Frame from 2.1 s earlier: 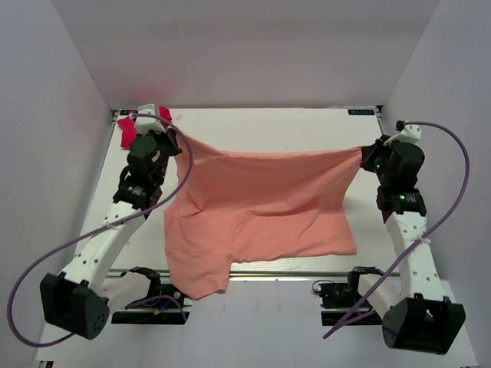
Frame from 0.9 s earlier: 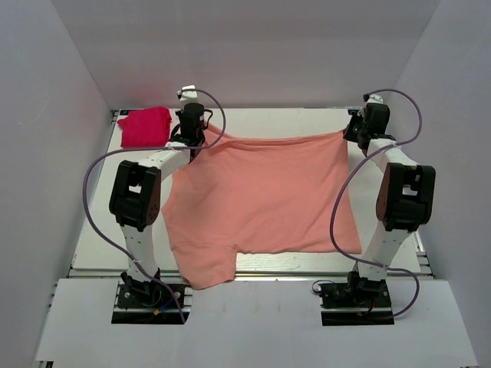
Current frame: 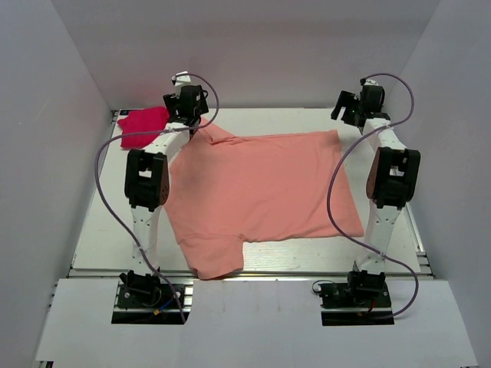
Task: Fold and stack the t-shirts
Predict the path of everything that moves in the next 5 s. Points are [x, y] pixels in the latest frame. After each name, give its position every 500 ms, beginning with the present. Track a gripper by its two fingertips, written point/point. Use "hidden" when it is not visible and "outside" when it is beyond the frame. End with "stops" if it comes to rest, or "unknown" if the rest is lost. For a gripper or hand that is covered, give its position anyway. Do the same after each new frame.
salmon pink t-shirt: [254, 189] [254, 189] [254, 189] [255, 172] [255, 171] [255, 171] [255, 171] [255, 171] [255, 171] [255, 170] [256, 166]
robot's left gripper: [177, 110]/[198, 104] [179, 147]/[202, 143] [193, 164]/[214, 162] [194, 145]/[214, 141] [184, 151]/[206, 148] [185, 207]/[205, 202] [196, 246]/[217, 242] [204, 248]/[210, 247] [212, 244]/[212, 244] [219, 232]/[219, 232] [223, 203]/[223, 203]
robot's right gripper: [333, 114]/[352, 120] [332, 155]/[352, 163] [324, 168]/[343, 177] [324, 149]/[341, 159] [330, 149]/[349, 159] [332, 179]/[352, 190] [331, 187]/[351, 198] [331, 191]/[351, 203] [335, 212]/[353, 224] [342, 210]/[342, 210] [341, 197]/[341, 197]

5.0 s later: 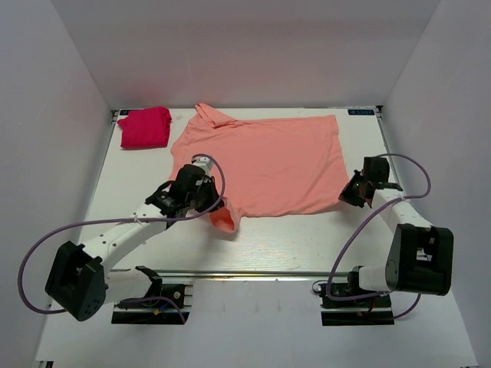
salmon pink t-shirt: [256, 166] [259, 155] [260, 150] [260, 147] [260, 147] [260, 152] [259, 165] [259, 178] stops
robot's left gripper: [223, 203]/[223, 203] [215, 165]/[215, 165] [207, 152]/[207, 152] [208, 138]/[209, 138] [194, 123]/[213, 122] [197, 161]/[216, 160] [190, 179]/[209, 174] [176, 212]/[197, 204] [192, 188]/[212, 184] [200, 193]/[210, 192] [213, 175]/[213, 175]
robot's right gripper: [341, 197]/[341, 197] [341, 171]/[341, 171] [342, 154]/[342, 154] [339, 147]/[339, 147] [327, 139]/[347, 145] [319, 158]/[337, 165] [318, 163]/[335, 171] [323, 192]/[341, 203] [325, 186]/[344, 197] stops

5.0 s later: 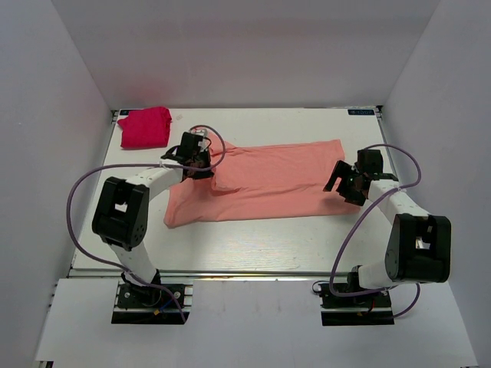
robot's left gripper: [213, 175]/[213, 175] [215, 163]/[215, 163] [200, 160]/[221, 155] [189, 119]/[210, 113] [190, 129]/[207, 127] [201, 127]/[201, 127] [201, 126]/[201, 126] [204, 120]/[204, 120] [199, 124]/[199, 124] [193, 161]/[193, 161] [189, 175]/[189, 175]
robot's right gripper: [325, 190]/[345, 200] [327, 188]/[347, 198] [329, 175]/[350, 185] [329, 149]/[350, 158] [327, 145]/[347, 154] [327, 141]/[347, 148] [328, 135]/[348, 140] [336, 141]/[336, 141] [343, 135]/[343, 135] [345, 141]/[345, 141] [348, 138]/[348, 138]

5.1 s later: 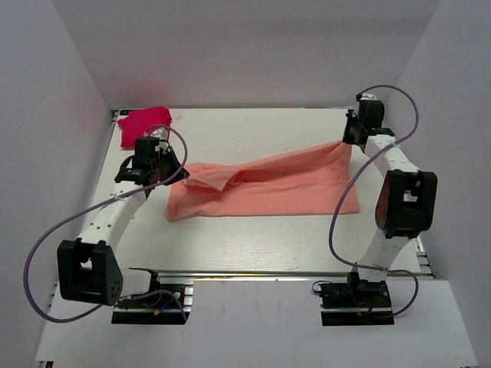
robot's left gripper: [188, 174]/[188, 174] [190, 204]/[190, 204] [180, 210]/[200, 201] [181, 184]/[201, 175] [196, 187]/[214, 178] [197, 181]/[215, 173] [194, 180]/[213, 172] [194, 180]/[213, 172] [193, 180]/[212, 172] [193, 180]/[211, 173] [189, 181]/[208, 173]
robot's right gripper: [348, 137]/[348, 137] [348, 157]/[348, 157] [349, 167]/[351, 168] [353, 178]/[372, 186] [339, 166]/[359, 173] [337, 169]/[355, 172] [343, 189]/[360, 197] [344, 194]/[346, 196] [352, 171]/[352, 171] [352, 181]/[352, 181] [342, 169]/[363, 178]

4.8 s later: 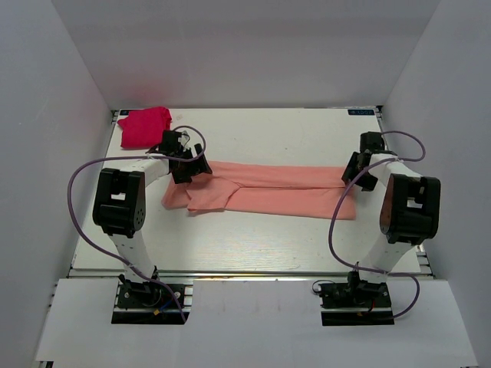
salmon pink t-shirt: [258, 189] [255, 183] [256, 179] [255, 182] [246, 188] [248, 185] stops
robot's left gripper: [191, 180]/[210, 173] [189, 175]/[209, 167] [206, 141]/[223, 135] [247, 125]/[261, 122] [254, 123]/[268, 118] [243, 119]/[260, 113] [233, 86]/[254, 84] [216, 214]/[237, 215] [213, 259]/[233, 261] [229, 264]/[229, 264] [231, 253]/[231, 253]
robot's right gripper: [347, 183]/[362, 189] [325, 163]/[343, 172] [313, 188]/[330, 198] [257, 235]/[274, 233] [244, 265]/[258, 253] [253, 254]/[270, 241] [265, 241]/[287, 235] [273, 246]/[295, 242] [268, 256]/[289, 252] [277, 257]/[282, 256] [278, 249]/[278, 249]

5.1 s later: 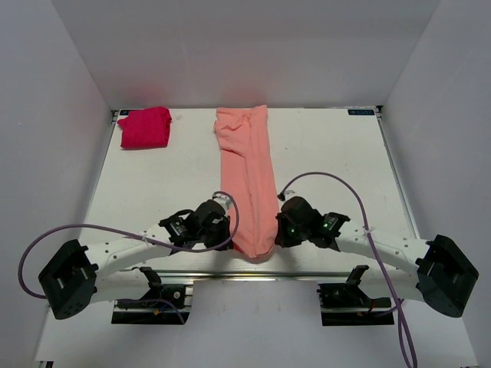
salmon pink t-shirt: [247, 182] [246, 164] [245, 159] [245, 155] stops
robot's left gripper: [233, 246]/[233, 246] [229, 199]/[229, 199] [224, 174]/[224, 174] [224, 163]/[224, 163] [226, 163]/[226, 163] [217, 154]/[235, 152] [214, 151]/[234, 150] [231, 167]/[247, 168] [236, 186]/[250, 188] [230, 167]/[246, 171] [211, 195]/[230, 197]
robot's right gripper: [276, 241]/[276, 241] [268, 195]/[268, 195] [268, 169]/[268, 169] [269, 160]/[269, 160] [271, 158]/[271, 158] [264, 153]/[273, 153] [262, 149]/[277, 148] [252, 152]/[264, 151] [252, 155]/[262, 156] [257, 151]/[271, 151] [252, 189]/[262, 190]

